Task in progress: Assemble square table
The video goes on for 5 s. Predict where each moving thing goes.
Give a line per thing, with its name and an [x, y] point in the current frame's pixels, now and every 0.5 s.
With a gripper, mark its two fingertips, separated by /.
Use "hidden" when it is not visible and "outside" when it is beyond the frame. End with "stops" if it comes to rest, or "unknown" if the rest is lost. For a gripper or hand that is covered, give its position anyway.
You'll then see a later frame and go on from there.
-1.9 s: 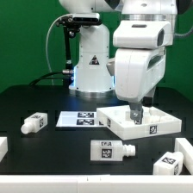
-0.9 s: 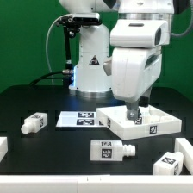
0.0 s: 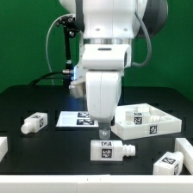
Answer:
white table leg: [111, 150] [111, 150] [94, 140] [79, 133] [69, 133] [49, 134] [37, 136] [40, 138] stops
gripper: [105, 139]/[109, 128] [105, 157]/[110, 143] [104, 153]/[106, 147] [73, 137]/[72, 131] [72, 138]/[70, 132] [34, 139]/[31, 133] [33, 142]/[29, 135] [38, 144]/[35, 137] [44, 143]/[38, 128] [71, 127]/[64, 114] [91, 134]/[79, 120]

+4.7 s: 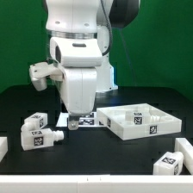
white table leg: [169, 165] [169, 165] [169, 165] [169, 165] [169, 165] [169, 165] [164, 165] [157, 162] [118, 122] [114, 123] [96, 110]
gripper: [71, 127]/[64, 114] [122, 137]/[105, 124] [123, 138]/[103, 126] [154, 146]/[127, 135] [172, 156]/[142, 144] [181, 163]/[151, 151] [176, 172]/[148, 159] [167, 168]/[155, 163] [127, 126]/[115, 123] [126, 128]/[114, 125] [101, 114]/[92, 110]

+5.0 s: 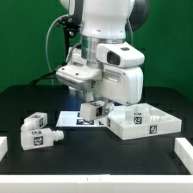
white table leg: [96, 110] [84, 112] [74, 118] [70, 121] [70, 123] stops
gripper: [101, 114]/[92, 110] [88, 116]/[80, 111] [78, 122]/[72, 117] [73, 126]/[66, 121] [76, 128]/[63, 118] [76, 113]/[63, 102] [77, 114]/[68, 102] [71, 117]/[82, 106] [78, 110]/[100, 104] [90, 111]/[116, 108] [102, 120]/[125, 116]

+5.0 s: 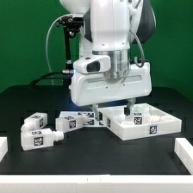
white table leg: [141, 118] [140, 120] [140, 120] [142, 119] [139, 118] [128, 112] [129, 103] [127, 112] [124, 132] [127, 147] [127, 151]
white square tabletop: [139, 121] [139, 121] [139, 121] [139, 121] [138, 121] [134, 117] [136, 105] [138, 112] [139, 131] [143, 146] [143, 150]
gripper: [102, 120]/[125, 116] [101, 121]/[125, 116] [96, 119]/[119, 115] [97, 128]/[120, 123] [105, 127]/[112, 126] [103, 120]/[105, 119] [98, 106]/[101, 106] [100, 118]/[102, 118] [97, 137]/[99, 137] [97, 149]/[100, 149] [96, 156]/[99, 156]

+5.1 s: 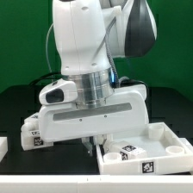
white table leg: [127, 151] [130, 156] [134, 161] [142, 163] [147, 163] [147, 163] [149, 163] [157, 138] [164, 124] [163, 116] [159, 107]
white square tabletop: [143, 150] [144, 154] [145, 157] stops
gripper: [96, 156]/[99, 156] [99, 164]/[102, 164] [99, 164]/[102, 164] [85, 164]/[118, 162] [107, 146]/[145, 141] [129, 159]/[165, 153] [136, 166]/[163, 162] [147, 147]/[163, 146] [155, 126]/[169, 125] [154, 107]/[167, 106] [152, 107]/[165, 107]

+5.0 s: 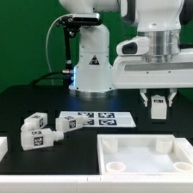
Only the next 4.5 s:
white table leg: [159, 107] [147, 114] [146, 121] [144, 124] [144, 124] [144, 124] [144, 124] [146, 120] [148, 113] [150, 105]
gripper: [152, 107]/[165, 107] [139, 118]/[151, 118] [140, 123]/[151, 123] [132, 118]/[155, 117] [130, 114]/[157, 111] [133, 115]/[161, 115] [133, 117]/[160, 120] [133, 123]/[159, 125] [140, 123]/[152, 125] [144, 104]/[156, 103]

